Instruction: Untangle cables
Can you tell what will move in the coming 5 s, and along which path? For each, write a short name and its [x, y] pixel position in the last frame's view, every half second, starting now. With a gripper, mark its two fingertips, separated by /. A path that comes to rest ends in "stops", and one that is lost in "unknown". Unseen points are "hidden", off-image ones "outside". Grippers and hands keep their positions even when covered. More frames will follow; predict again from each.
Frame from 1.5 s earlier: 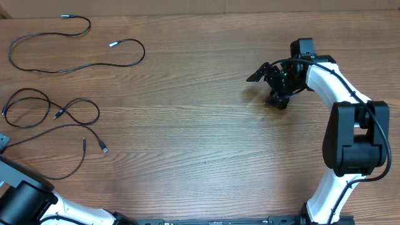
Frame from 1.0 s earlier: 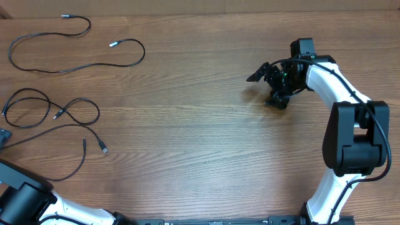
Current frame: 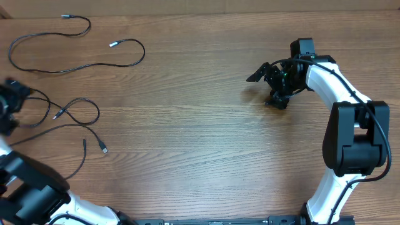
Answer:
robot's left gripper: [16, 123]/[30, 93] [53, 136]/[66, 115] [56, 137]/[66, 119] [58, 139]/[69, 123] [62, 140]/[68, 132] [42, 142]/[62, 119] [111, 83]/[133, 67] [115, 63]/[151, 60] [107, 72]/[146, 71] [120, 69]/[154, 64] [115, 76]/[152, 79]
robot's right gripper: [249, 81]/[266, 101] [249, 81]/[266, 101] [249, 81]/[266, 101] [249, 81]/[266, 101] [249, 81]/[266, 101] [249, 81]/[266, 101] [249, 81]/[266, 101] [249, 81]/[266, 101] [253, 80]/[272, 99] [280, 109]/[311, 118] [301, 122]/[334, 133]

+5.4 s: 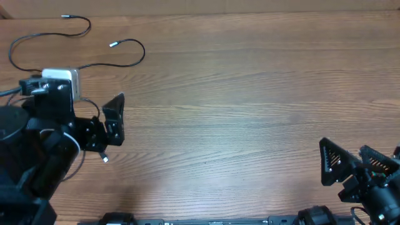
robot's left gripper: [73, 91]/[122, 95] [82, 84]/[128, 87] [76, 114]/[125, 123] [80, 139]/[127, 146] [86, 160]/[130, 166] stops
robot's right gripper: [324, 141]/[361, 148] [325, 140]/[363, 147] [326, 141]/[363, 148] [326, 141]/[363, 148] [325, 141]/[363, 148] [339, 149]/[379, 158] [318, 131]/[353, 136] [301, 120]/[334, 118] [288, 123]/[322, 117] [281, 128]/[313, 123] [284, 128]/[318, 123]

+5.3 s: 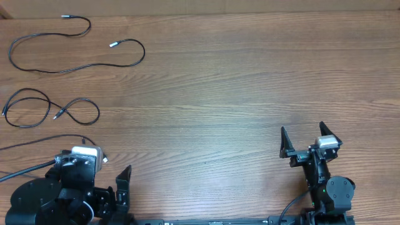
robot's left gripper: [86, 160]/[130, 166] [86, 160]/[130, 166] [86, 160]/[130, 166] [89, 161]/[132, 167] [95, 169]/[135, 173] [90, 128]/[134, 135] [107, 118]/[146, 127] [115, 123]/[151, 131] [120, 129]/[153, 135] [113, 131]/[145, 132] [112, 131]/[145, 132]

